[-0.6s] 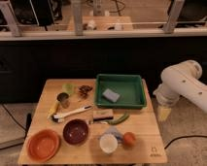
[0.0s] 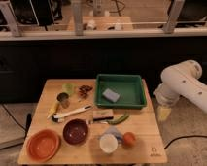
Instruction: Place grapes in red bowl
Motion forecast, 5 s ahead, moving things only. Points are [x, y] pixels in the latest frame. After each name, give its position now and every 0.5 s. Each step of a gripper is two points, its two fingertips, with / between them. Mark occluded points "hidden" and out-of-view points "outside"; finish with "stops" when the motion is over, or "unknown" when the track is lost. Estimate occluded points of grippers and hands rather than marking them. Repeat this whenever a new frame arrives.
robot's right gripper: [159, 119]/[153, 96] [159, 119]/[153, 96] [159, 118]/[153, 95] [153, 116]/[145, 93] [146, 114]/[136, 92] [140, 112]/[128, 90] [133, 109]/[120, 89] [127, 107]/[114, 88] [120, 104]/[106, 86] [117, 102]/[102, 84] [112, 100]/[98, 83]

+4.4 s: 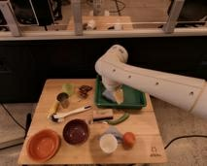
robot's right gripper: [118, 102]/[103, 85] [113, 101]/[98, 84] [108, 99]/[93, 82] [104, 98]/[89, 82] [100, 97]/[86, 83] [98, 98]/[84, 83] [97, 96]/[82, 82] [96, 96]/[81, 83] [96, 96]/[82, 83] stops

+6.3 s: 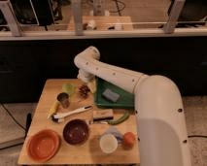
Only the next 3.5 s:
robot's right gripper: [92, 92]/[78, 79] [86, 93]/[74, 80] [85, 94]/[72, 82] [86, 95]/[74, 83] [86, 98]/[74, 87] [84, 96]/[78, 90] [83, 94]/[81, 92] [83, 92]/[82, 91]

